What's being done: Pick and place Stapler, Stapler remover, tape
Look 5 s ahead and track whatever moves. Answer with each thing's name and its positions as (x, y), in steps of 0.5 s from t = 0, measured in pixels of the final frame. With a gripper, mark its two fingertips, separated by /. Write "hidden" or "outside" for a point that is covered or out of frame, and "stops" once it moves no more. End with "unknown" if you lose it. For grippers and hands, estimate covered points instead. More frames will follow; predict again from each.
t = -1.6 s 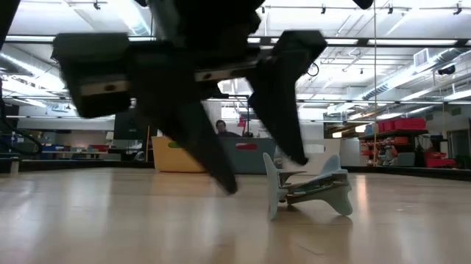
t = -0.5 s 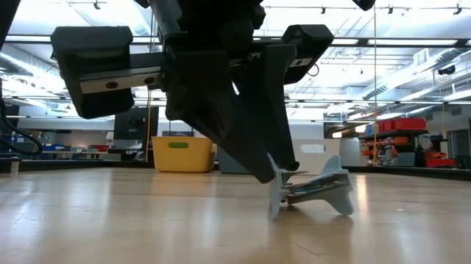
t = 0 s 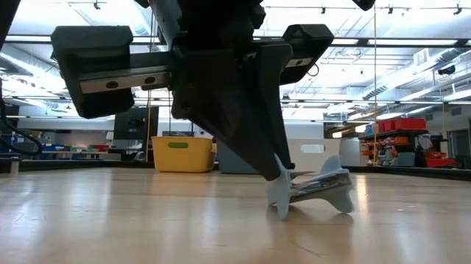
pale blue staple remover: (311, 186) (316, 122) (322, 59) (325, 21) hidden hidden hidden hidden hidden hidden hidden
robot's left gripper: (275, 167)/(268, 170) (290, 157)/(288, 158) (312, 68)/(312, 68) outside outside outside outside outside outside outside outside

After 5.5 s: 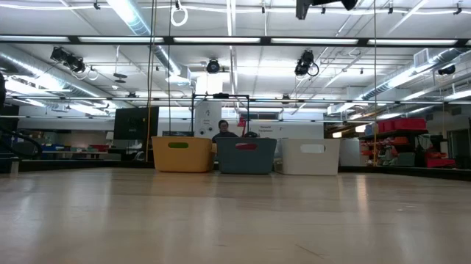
pale blue staple remover: hidden (294, 57) (297, 89) (301, 123) hidden hidden hidden hidden hidden hidden hidden
robot's right gripper: (311, 3)/(311, 3) (302, 50)/(302, 50) (298, 106)/(299, 106) (308, 126)/(308, 126) (312, 127)/(312, 127) (309, 128)/(316, 129) (298, 100)/(302, 102) (310, 40)/(311, 41) outside outside outside

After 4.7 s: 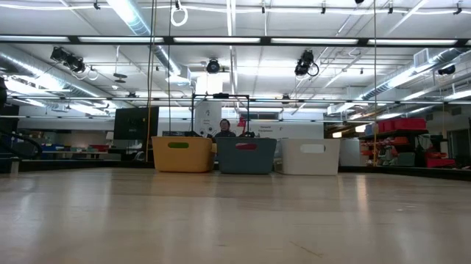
robot's right gripper: outside outside outside outside outside (333, 32)/(333, 32) (355, 57)/(355, 57) (362, 52)/(362, 52) (372, 57)/(372, 57) (378, 60)/(377, 61) (378, 61)/(376, 61)

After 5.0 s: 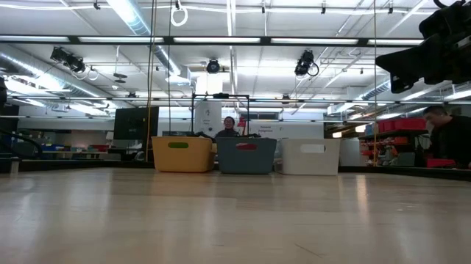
robot's left gripper: outside outside outside outside outside outside (131, 3)/(131, 3) (118, 15)/(118, 14) (118, 43)/(117, 42) (116, 60)/(116, 59) (117, 58)/(117, 57)

